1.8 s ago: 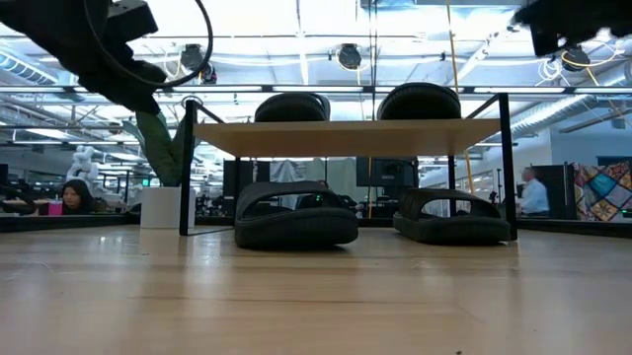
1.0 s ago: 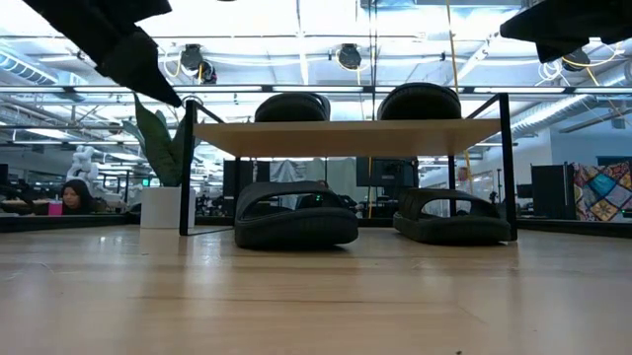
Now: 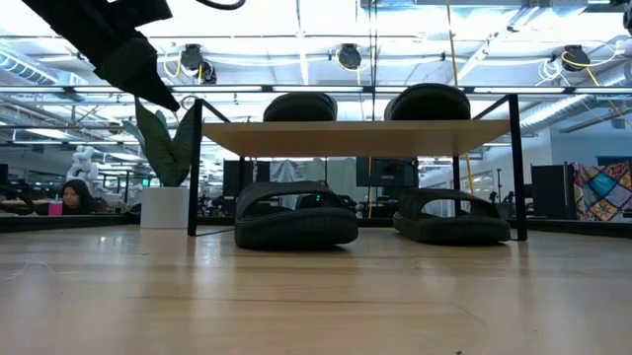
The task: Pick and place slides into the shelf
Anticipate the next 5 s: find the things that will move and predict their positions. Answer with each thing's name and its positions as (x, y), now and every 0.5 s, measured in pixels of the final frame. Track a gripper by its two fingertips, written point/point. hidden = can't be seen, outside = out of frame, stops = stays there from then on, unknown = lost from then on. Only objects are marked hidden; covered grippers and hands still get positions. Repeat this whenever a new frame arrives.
wooden shelf with black metal frame: (357, 146) (357, 146) (358, 147) (358, 148) (370, 146) (374, 145) stops
black slide sandal: (300, 109) (300, 109) (302, 111) (301, 112) (313, 109) (317, 107) stops
black slide sandal: (428, 105) (428, 105) (428, 105) (426, 106) (440, 106) (445, 104) stops
robot's left gripper: (181, 108)/(181, 108) (181, 112)/(181, 112) (199, 104)/(199, 104) (199, 138)/(199, 138) (214, 142)/(214, 142) (201, 130)/(201, 130) (191, 131)/(191, 131) (183, 122)/(183, 122) (221, 143)/(219, 143) (274, 143)/(271, 165) (284, 153)/(278, 180)
robot's right gripper: outside (555, 21)/(555, 21) (530, 95)/(530, 95) (503, 129)/(503, 129) (505, 160)/(505, 160) (500, 90)/(500, 90) (553, 114)/(553, 115) (544, 93)/(544, 93) (517, 50)/(517, 50) (519, 58)/(519, 58) (520, 58)/(520, 58)

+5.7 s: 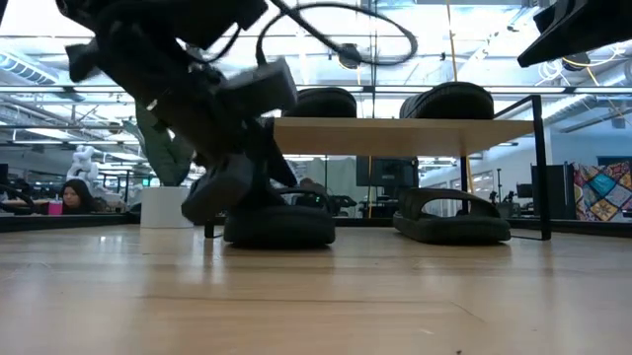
black slide sandal: (279, 219) (288, 206) (297, 204) (305, 215) (308, 218) (308, 217) (309, 217) (311, 216) (313, 216) stops
robot's left gripper: (296, 187)/(294, 220) (300, 200)/(300, 202) (310, 197)/(311, 198) (323, 216)/(325, 228) (328, 183)/(329, 214) (326, 170)/(314, 178) (316, 221)/(315, 221) (330, 227)/(330, 227) (314, 184)/(314, 184) (322, 230)/(322, 230) (315, 142)/(315, 142)

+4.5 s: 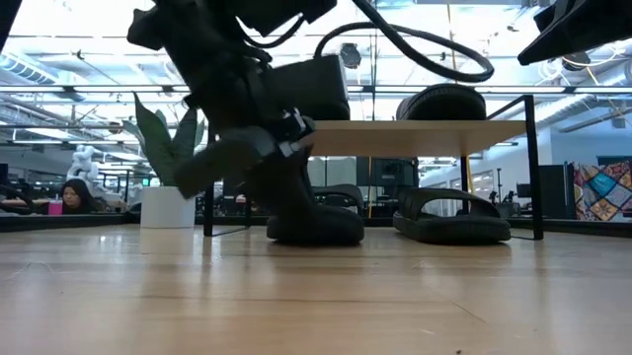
robot's left gripper: (322, 230)/(322, 230) (315, 142)/(315, 142) (217, 48)/(217, 48) (196, 120)/(196, 120) (215, 130)/(215, 130) (224, 123)/(224, 123) (225, 122)/(225, 122) (227, 116)/(227, 116) (205, 130)/(205, 130) (207, 31)/(207, 31) outside
robot's right gripper: (521, 68)/(521, 68) (528, 68)/(528, 68) (538, 85)/(538, 85) (548, 114)/(548, 114) (544, 133)/(544, 133) (539, 133)/(539, 133) (534, 128)/(534, 128) (534, 127)/(534, 127) (535, 120)/(535, 120) (517, 41)/(517, 41) outside

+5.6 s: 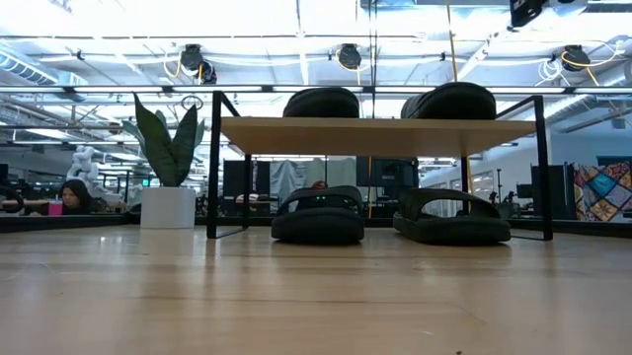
wooden shelf with black metal frame: (377, 144) (377, 144) (377, 144) (377, 144) (377, 144) (371, 144) (368, 144) stops
black slide sandal: (322, 106) (322, 106) (322, 106) (322, 106) (322, 106) (315, 106) (312, 106) stops
robot's left gripper: outside outside (157, 27)/(157, 27) (154, 56)/(154, 56) (154, 94)/(154, 94) (151, 97)/(151, 97) (151, 104)/(151, 104) (152, 108)/(152, 108) (156, 117)/(156, 117) (156, 116)/(156, 116) (153, 112)/(153, 112)
robot's right gripper: outside outside (532, 10)/(532, 10) (528, 41)/(528, 41) (526, 72)/(526, 72) (538, 65)/(538, 65) (552, 68)/(552, 68) (579, 69)/(579, 69) (599, 76)/(599, 76) (554, 99)/(554, 99) (543, 126)/(543, 126)

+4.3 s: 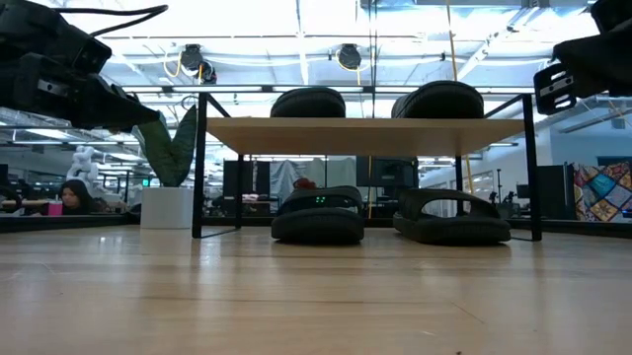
robot's right gripper: (562, 89)/(562, 89) (545, 126)/(545, 126) (532, 127)/(532, 127) (525, 130)/(525, 130) (506, 136)/(506, 136) (493, 145)/(493, 145) (521, 120)/(521, 120) (531, 120)/(531, 120) (532, 115)/(532, 115) stops

